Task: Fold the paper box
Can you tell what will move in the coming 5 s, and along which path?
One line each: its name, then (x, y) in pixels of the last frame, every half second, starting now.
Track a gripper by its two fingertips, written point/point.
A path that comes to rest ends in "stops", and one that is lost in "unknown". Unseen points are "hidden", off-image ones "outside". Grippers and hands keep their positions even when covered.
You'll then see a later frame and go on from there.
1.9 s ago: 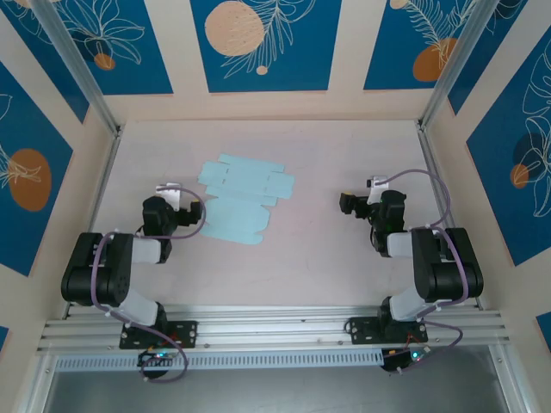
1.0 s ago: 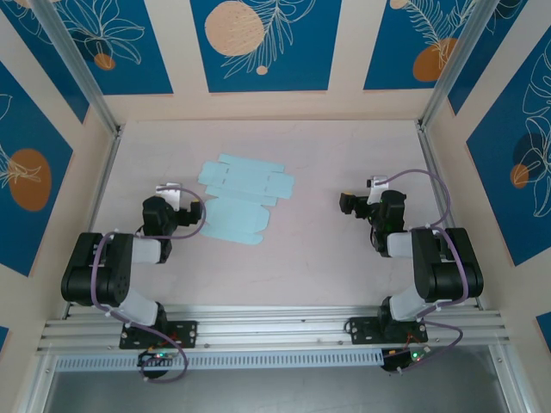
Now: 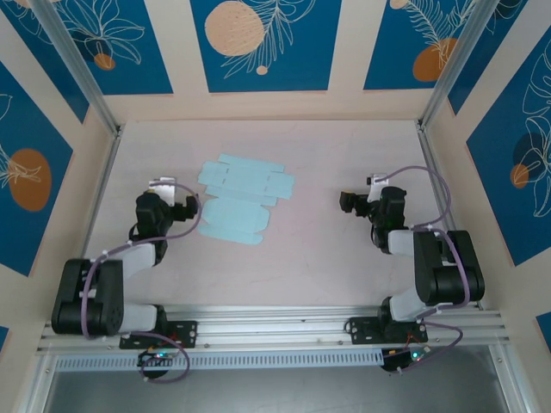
light blue paper box: (243, 196) (243, 196) (243, 196) (243, 196) (244, 197) (250, 200) (252, 202) (252, 203) (254, 203) (256, 201) (255, 199)
robot's left gripper: (162, 191)/(192, 193) (168, 163)/(196, 159) (193, 171)/(215, 163) (199, 173)/(217, 164) (203, 173)/(217, 165) (210, 174)/(218, 168) (215, 174)/(220, 170) (202, 181)/(213, 174) (209, 186)/(222, 180) (216, 182)/(225, 174) (220, 180)/(227, 175)
robot's right gripper: (346, 191)/(374, 190) (352, 166)/(379, 172) (332, 179)/(356, 191) (313, 179)/(334, 193) (293, 175)/(311, 188) (287, 174)/(305, 187) (286, 174)/(304, 187) (287, 175)/(305, 187) (286, 182)/(307, 192) stops

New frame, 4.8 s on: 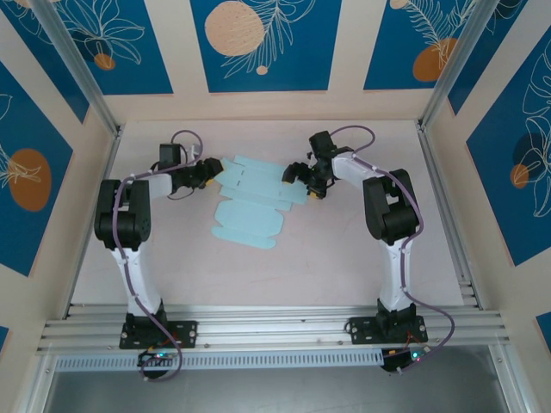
light blue paper box: (256, 200) (255, 198) (255, 195) (257, 188) (259, 181) (261, 177) (262, 175) (265, 174) (264, 175) (262, 176) (260, 177)
robot's left gripper: (219, 176)/(226, 169) (225, 178)/(229, 177) (222, 171)/(222, 171) (224, 167)/(224, 167) (223, 159)/(223, 159) (224, 159)/(224, 159) (224, 157)/(224, 157) (216, 156)/(227, 161) (206, 102)/(228, 127) (252, 110)/(255, 138) (262, 125)/(261, 147)
robot's right gripper: (286, 183)/(307, 193) (286, 183)/(307, 193) (296, 185)/(319, 192) (299, 176)/(319, 172) (306, 178)/(325, 173) (305, 173)/(318, 171) (297, 170)/(304, 168) (298, 167)/(299, 167) (298, 167)/(299, 167) (292, 165)/(293, 165) (292, 166)/(292, 165)

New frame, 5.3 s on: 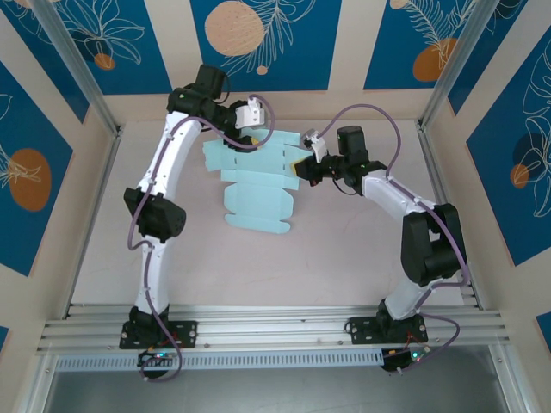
light blue paper box: (259, 177) (260, 180) (262, 194) (273, 188) stops
robot's left gripper: (261, 123)/(261, 145) (257, 136)/(257, 140) (261, 151)/(261, 151) (265, 157)/(265, 157) (265, 159)/(265, 159) stops
robot's right gripper: (291, 166)/(292, 165) (291, 167)/(292, 167) (298, 167)/(301, 165) (308, 174)/(323, 174) (305, 163)/(323, 168) (312, 162)/(328, 171) (308, 145)/(325, 152) (290, 141)/(307, 147) (286, 154)/(302, 161) (282, 153)/(294, 160) (280, 156)/(288, 162)

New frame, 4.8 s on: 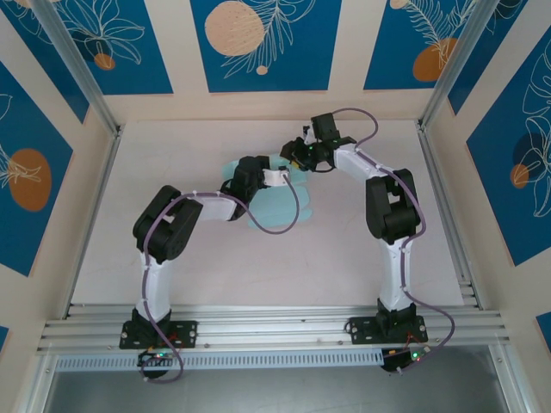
robot's right gripper: (280, 156)/(287, 161) (298, 157)/(308, 165) (311, 175)/(321, 183) (300, 175)/(310, 181) (299, 175)/(308, 181) (296, 173)/(303, 177) (290, 170)/(296, 173) (286, 171)/(292, 174) (309, 171)/(316, 175) (331, 144)/(336, 148) (316, 150)/(320, 154)

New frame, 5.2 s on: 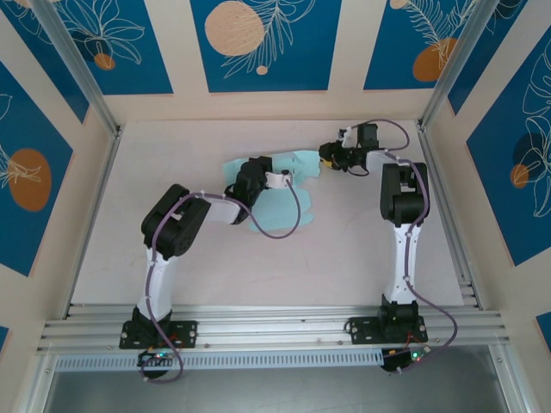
robot's right gripper: (314, 154)/(318, 158) (310, 159)/(312, 163) (319, 144)/(322, 149) (306, 150)/(309, 155) (306, 157)/(309, 161) (302, 165)/(305, 170) (298, 170)/(303, 174) (291, 170)/(299, 173) (292, 177)/(302, 179) stops

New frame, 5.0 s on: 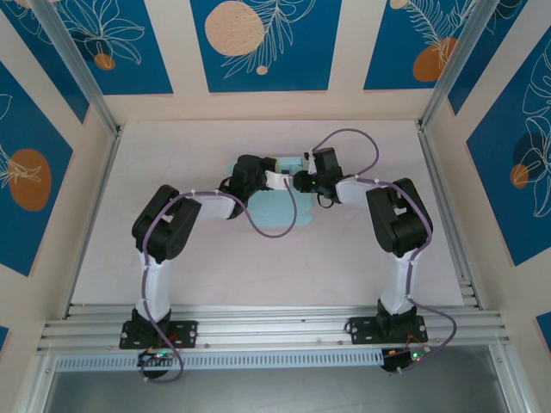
light blue paper box: (274, 191) (274, 193) (274, 194) (274, 195) (273, 197) stops
robot's left gripper: (278, 163)/(278, 163) (278, 162)/(280, 169) (244, 135)/(268, 159) (205, 153)/(232, 154) (214, 170)/(240, 170) (229, 177)/(247, 178) (235, 180)/(249, 178) (216, 194)/(240, 187) (231, 211)/(253, 202) (237, 202)/(259, 193) (242, 192)/(265, 189)
robot's right gripper: (296, 179)/(302, 179) (298, 179)/(300, 179) (300, 173)/(302, 173) (299, 184)/(300, 183) (298, 186)/(299, 185) (298, 187)/(299, 187) (296, 189)/(297, 188) stops

